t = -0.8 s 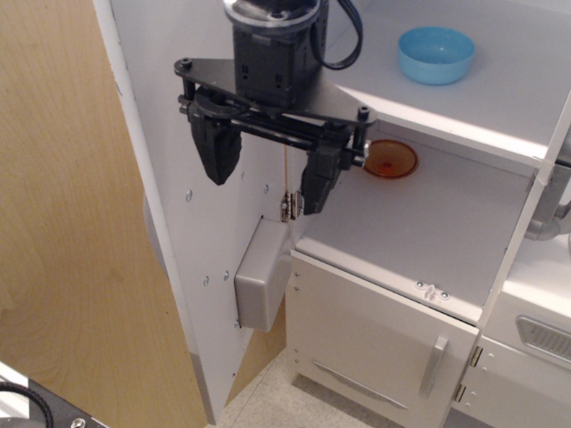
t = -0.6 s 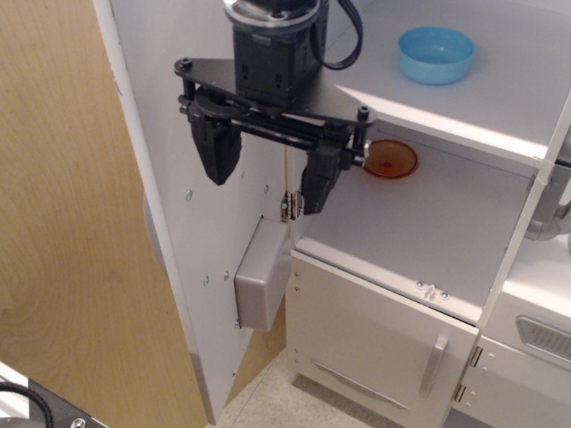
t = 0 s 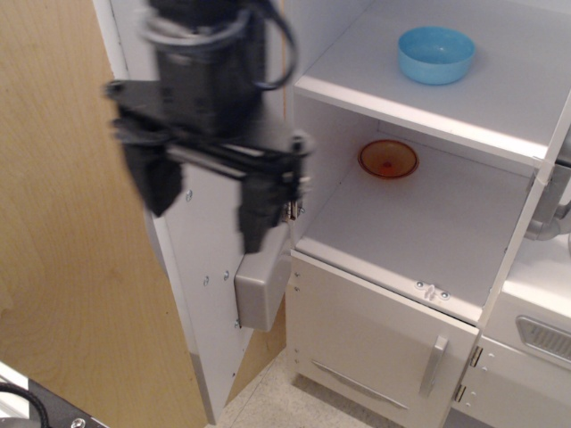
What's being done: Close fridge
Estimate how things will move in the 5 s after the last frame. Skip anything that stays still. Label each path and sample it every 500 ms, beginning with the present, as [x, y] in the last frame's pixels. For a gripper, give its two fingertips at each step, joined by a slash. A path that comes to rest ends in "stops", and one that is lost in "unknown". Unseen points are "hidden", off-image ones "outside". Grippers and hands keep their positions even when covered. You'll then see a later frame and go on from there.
white fridge door: [212, 168] [212, 168] [212, 168] [212, 168] [230, 173] [292, 171] [353, 170] [388, 167] [405, 161] [415, 154] [419, 148]
black robot gripper: [158, 216]/[251, 252] [80, 219]/[172, 255] [23, 198]/[112, 226] [0, 177]/[82, 199] [48, 180]/[134, 201] [139, 163]/[226, 181] [230, 145]/[317, 161] [297, 132]/[381, 143] [339, 122]/[419, 130] [366, 117]/[443, 123] [380, 108]/[457, 112]

